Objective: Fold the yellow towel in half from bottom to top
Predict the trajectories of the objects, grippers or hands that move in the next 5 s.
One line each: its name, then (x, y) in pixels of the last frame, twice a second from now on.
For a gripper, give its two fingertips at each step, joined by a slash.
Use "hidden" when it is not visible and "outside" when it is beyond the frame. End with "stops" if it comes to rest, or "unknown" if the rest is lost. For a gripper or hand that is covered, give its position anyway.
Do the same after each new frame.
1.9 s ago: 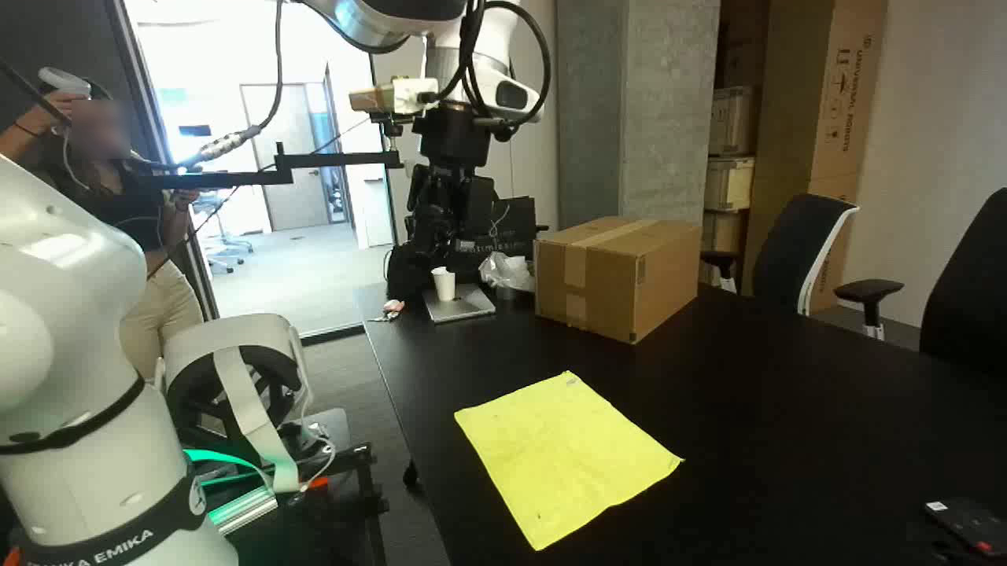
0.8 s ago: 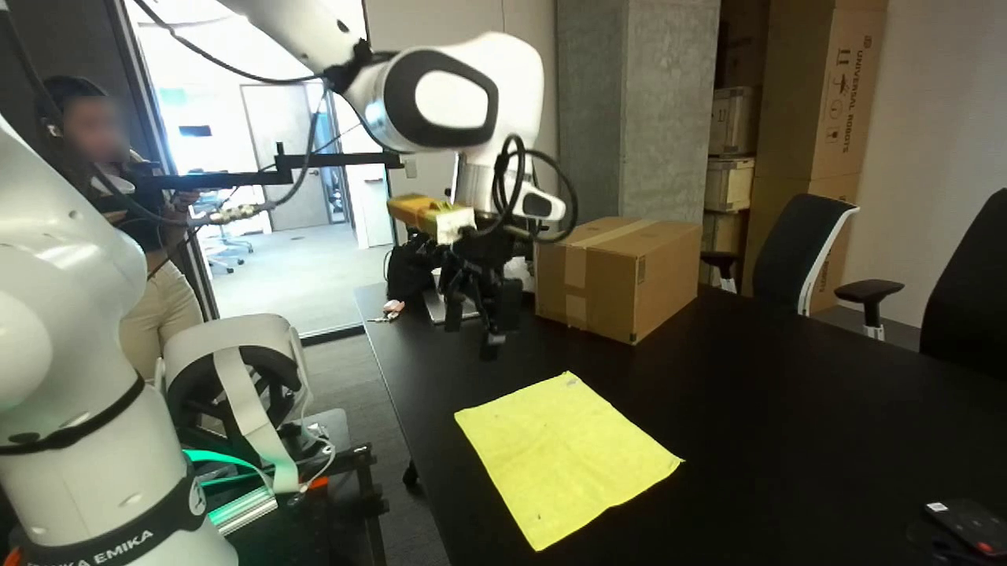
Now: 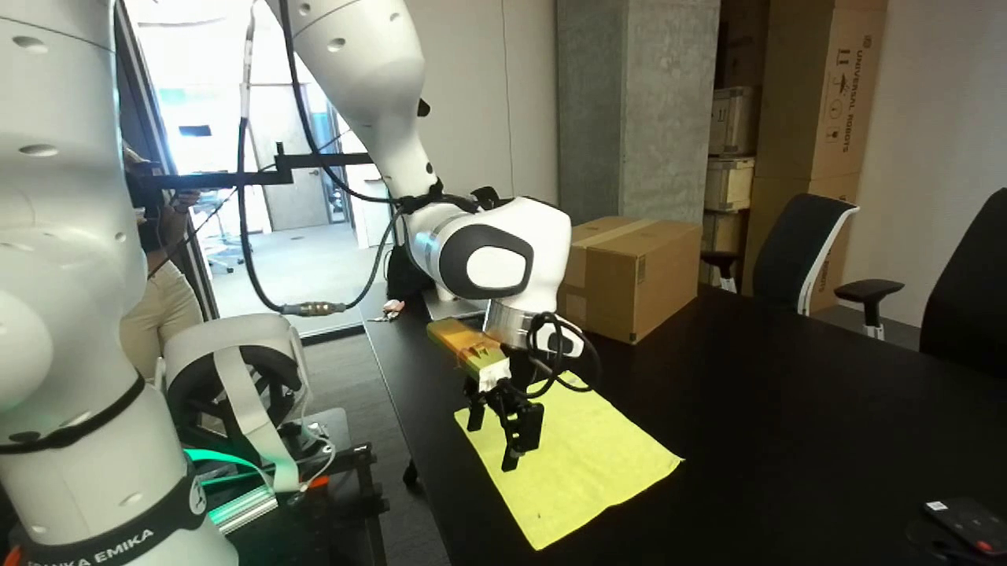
gripper: (509, 468)/(475, 432) (519, 479)/(487, 443) (513, 489)/(486, 452) (519, 499)/(496, 462) (530, 523)/(509, 485) (532, 527)/(510, 487) (544, 536)/(521, 493) (549, 541)/(526, 498) (544, 534)/(528, 504) (534, 507)/(531, 501) (531, 496)/(528, 492)

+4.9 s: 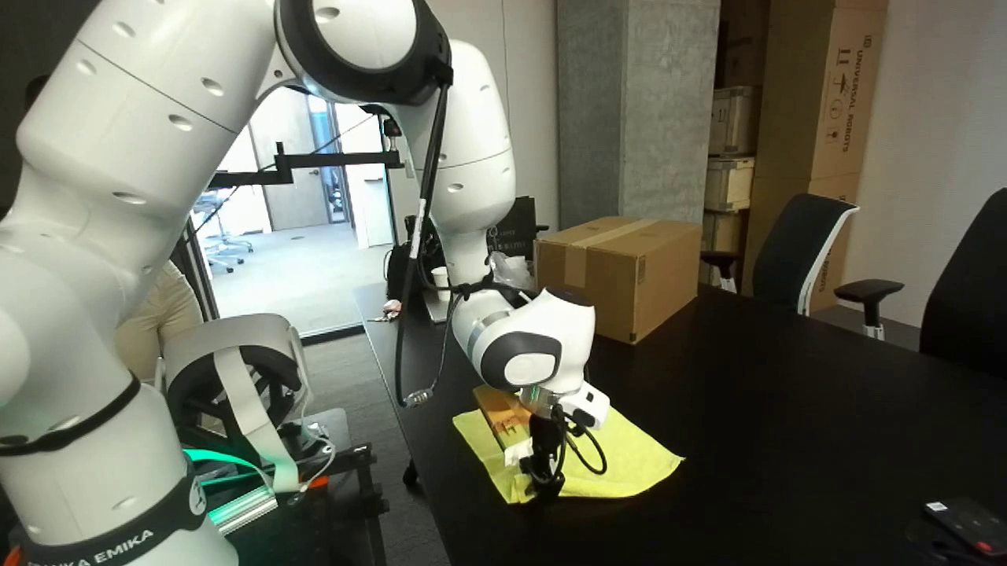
yellow towel: (566, 447) (572, 440) (577, 434) (593, 433) (609, 433) (616, 434) stops
gripper: (531, 497)/(528, 493) (540, 476)/(538, 472) (570, 443)/(567, 438) (607, 427)/(604, 422) (632, 424)/(629, 420) (653, 425)/(645, 415) (645, 424)/(623, 396) (577, 421)/(555, 392) (551, 429)/(528, 401) (542, 437)/(521, 410) (548, 437)/(526, 412)

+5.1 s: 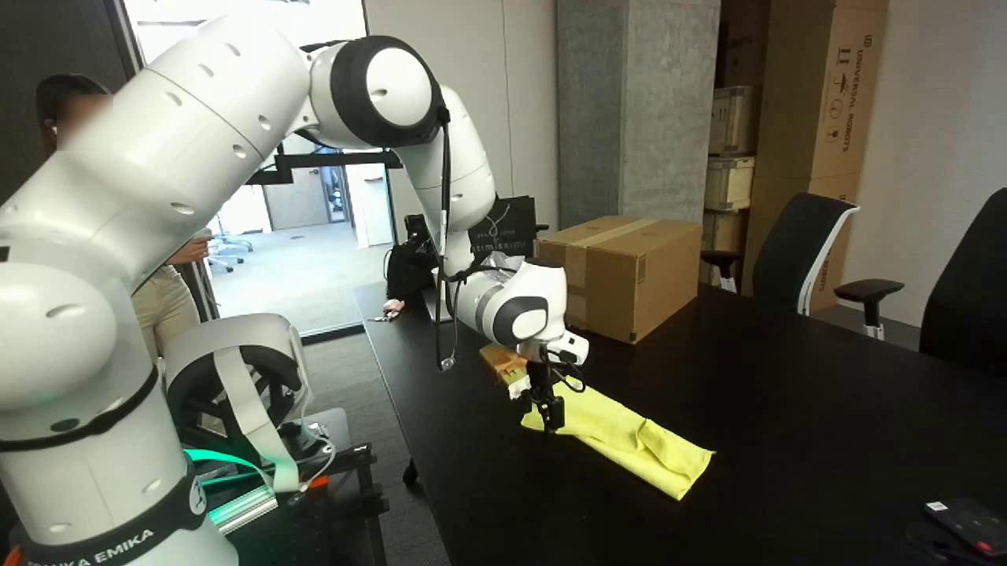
gripper: (549, 439)/(528, 414) (554, 442)/(531, 422) (558, 435)/(532, 420) (555, 436)/(534, 423) (552, 433)/(545, 428) (544, 421)/(542, 420) (557, 409)/(556, 408) (569, 385)/(567, 384) (560, 386)/(559, 386) (565, 394)/(564, 394) (582, 380)/(581, 379)

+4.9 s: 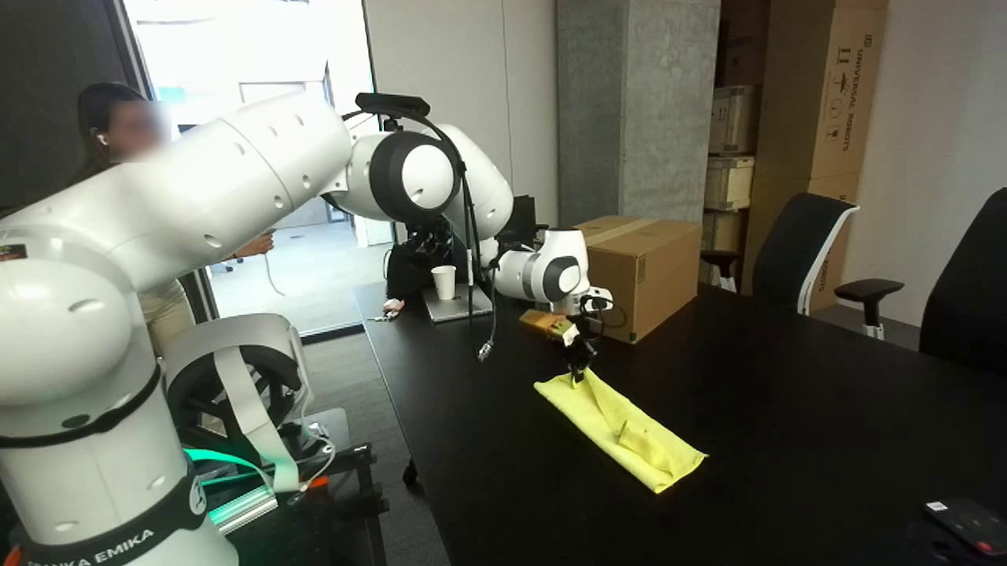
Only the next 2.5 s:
gripper: (580, 381)/(578, 380) (608, 374)/(594, 368) (626, 368)/(599, 355) (604, 357)/(572, 346) (583, 334)/(550, 322) (562, 330)/(528, 315)

